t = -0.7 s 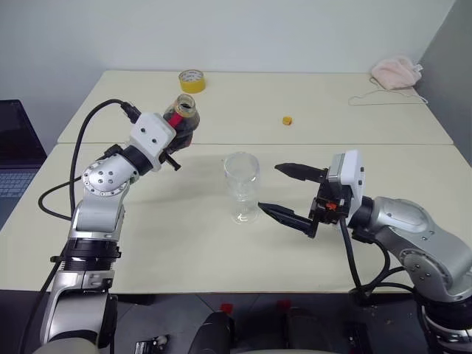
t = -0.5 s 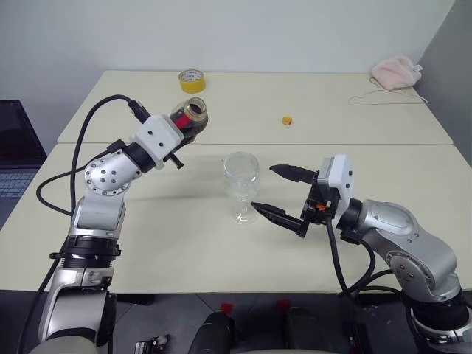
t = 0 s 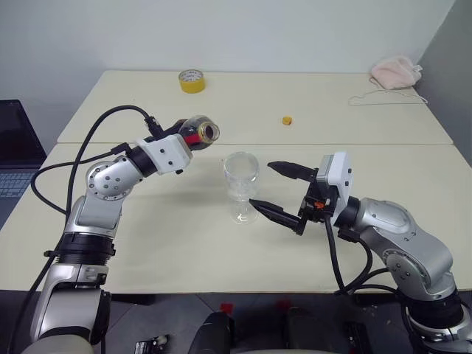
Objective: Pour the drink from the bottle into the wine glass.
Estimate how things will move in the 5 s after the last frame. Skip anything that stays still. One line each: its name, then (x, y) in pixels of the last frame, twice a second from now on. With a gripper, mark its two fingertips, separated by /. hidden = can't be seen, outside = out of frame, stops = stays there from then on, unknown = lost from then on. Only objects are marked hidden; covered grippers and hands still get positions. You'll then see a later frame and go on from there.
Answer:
plastic bottle of dark drink with red label: (194, 133) (201, 133) (205, 131) (206, 128) (208, 125) (208, 125) (209, 126) (209, 125) (209, 124) (209, 120) (209, 117)
left gripper: (186, 119)/(198, 144) (206, 117)/(203, 143) (215, 115)/(204, 142) (218, 112)/(205, 139) (219, 110)/(206, 137) (220, 109)/(207, 137) (221, 111)/(208, 138) (222, 110)/(208, 137) (221, 109)/(207, 136) (221, 105)/(207, 132) (221, 103)/(207, 130)
right gripper: (267, 164)/(249, 201) (264, 165)/(245, 200) (263, 166)/(244, 201) (263, 167)/(244, 202) (266, 167)/(247, 202) (272, 162)/(253, 198) (276, 153)/(258, 191) (275, 154)/(257, 194) (272, 159)/(256, 200) stops

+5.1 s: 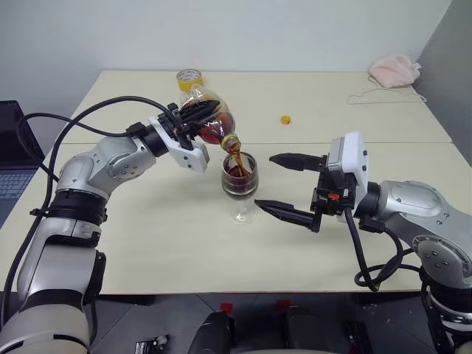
plastic bottle of dark drink with red label: (209, 117) (208, 117) (207, 118) (209, 121) (201, 118) (165, 135) (162, 146) (159, 155) stops
left gripper: (221, 103)/(206, 130) (220, 102)/(206, 130) (218, 103)/(205, 131) (219, 105)/(206, 133) (189, 107)/(206, 130) (149, 135)/(179, 142) (144, 144)/(174, 148) (140, 153)/(170, 153) (137, 153)/(173, 154) (134, 153)/(177, 154) (129, 158)/(179, 159)
right gripper: (268, 159)/(254, 201) (268, 161)/(254, 203) (268, 161)/(254, 204) (268, 161)/(253, 204) (268, 159)/(252, 203) (268, 161)/(252, 203) (265, 162)/(249, 204) stops

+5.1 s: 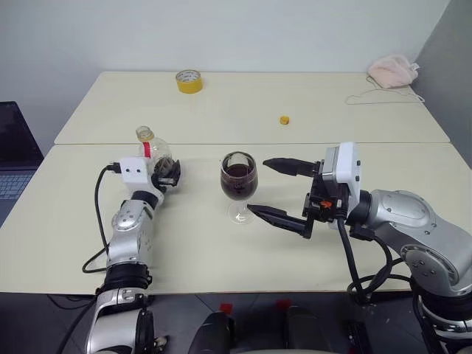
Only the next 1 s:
left gripper: (129, 159)/(178, 160) (133, 164)/(167, 170) (125, 177)/(163, 181)
right gripper: (263, 162)/(247, 206) (285, 160)/(268, 197) (322, 171)/(299, 189)

